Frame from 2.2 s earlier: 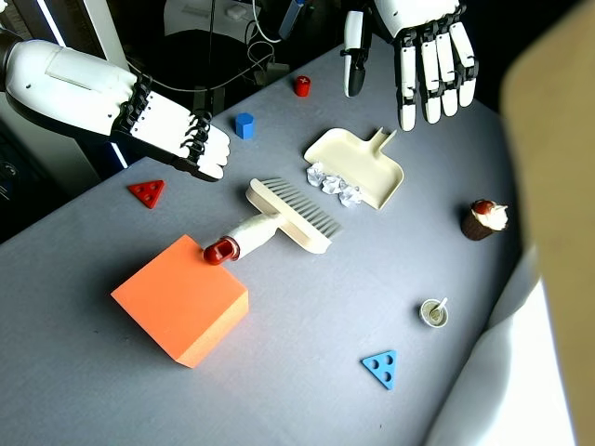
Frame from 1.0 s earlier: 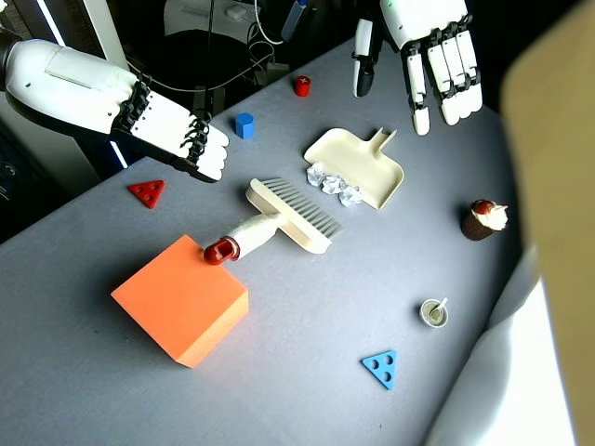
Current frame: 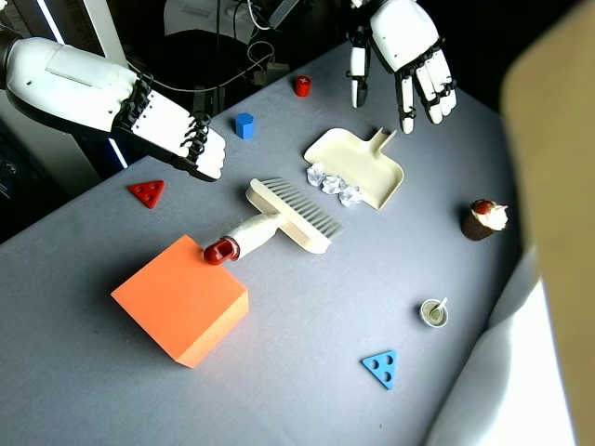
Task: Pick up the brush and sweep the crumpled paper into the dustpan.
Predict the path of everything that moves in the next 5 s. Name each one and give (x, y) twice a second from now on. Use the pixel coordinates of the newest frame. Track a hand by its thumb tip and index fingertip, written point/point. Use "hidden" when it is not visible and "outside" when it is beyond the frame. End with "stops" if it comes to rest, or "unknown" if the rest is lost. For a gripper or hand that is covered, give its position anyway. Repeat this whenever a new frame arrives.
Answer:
cream dustpan: (357, 166) (357, 166) (357, 166) (357, 166) (357, 166) (349, 159) (347, 157) (351, 164) (351, 170) (353, 169) (358, 171)
crumpled white paper ball: (351, 195) (351, 195) (351, 195) (351, 195) (351, 195) (347, 197) (345, 199) (344, 200) (340, 202) stops
left robot hand: (165, 149)/(220, 144) (165, 149)/(220, 145) (165, 148)/(221, 144) (164, 147)/(222, 141) (161, 151)/(223, 144) (163, 155)/(228, 146) (173, 169)/(242, 157) (188, 193)/(261, 176) (209, 220)/(284, 190) (235, 234)/(308, 208) (249, 245)/(317, 226)
right robot hand: (357, 106)/(407, 132) (355, 114)/(403, 138) (355, 121)/(399, 143) (356, 127)/(400, 149) (351, 131)/(393, 153) (356, 131)/(384, 146) (364, 132)/(386, 142) (368, 136)/(390, 146) (368, 141)/(390, 153) (374, 140)/(395, 152) (381, 140)/(401, 153)

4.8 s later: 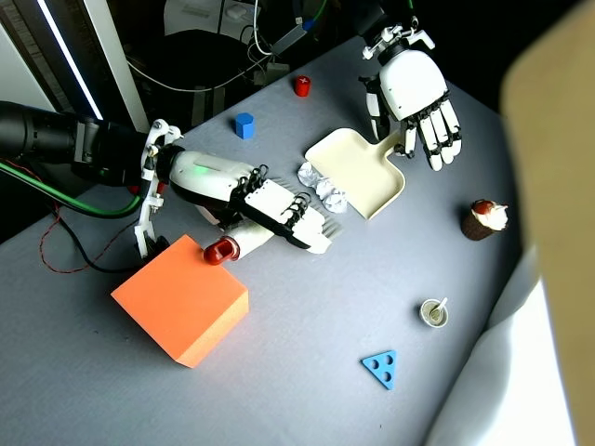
cream brush with red handle tip: (277, 221) (277, 221) (263, 219) (272, 200) (289, 183) (314, 174) (333, 172) (330, 175) (329, 176) (336, 170) (338, 161)
orange foam block: (182, 301) (182, 301) (184, 310) (191, 312) stops
left robot hand: (244, 241)/(317, 219) (255, 252)/(318, 236) (247, 258)/(289, 237) (269, 246)/(297, 220) (282, 233)/(314, 206) (311, 222)/(337, 197) (335, 216)/(357, 192) (331, 221)/(354, 196) (329, 222)/(352, 198) (334, 210)/(357, 189) (341, 195)/(362, 177)

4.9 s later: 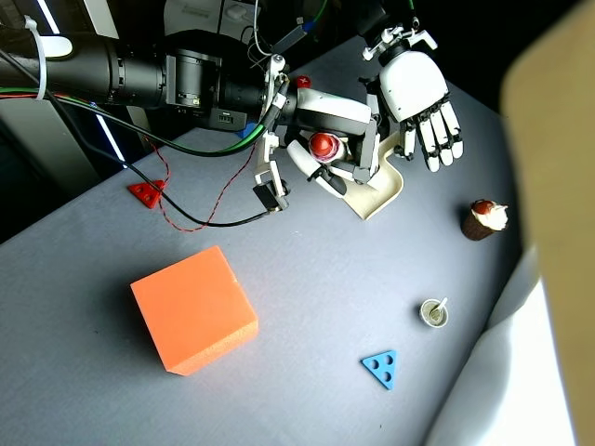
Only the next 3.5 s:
cream brush with red handle tip: (341, 160) (324, 165) (303, 172) (279, 175) (255, 169) (242, 182) (229, 200) (218, 226)
left robot hand: (343, 194)/(364, 176) (331, 200)/(351, 182) (310, 215)/(332, 193) (277, 224)/(301, 200) (255, 216)/(279, 189) (226, 208)/(299, 175) (198, 189)/(303, 159) (171, 151)/(284, 138)
right robot hand: (382, 141)/(401, 154) (382, 142)/(402, 155) (382, 142)/(402, 155) (383, 142)/(403, 156) (376, 144)/(409, 175) (384, 135)/(429, 164) (388, 128)/(439, 158) (384, 124)/(436, 157)

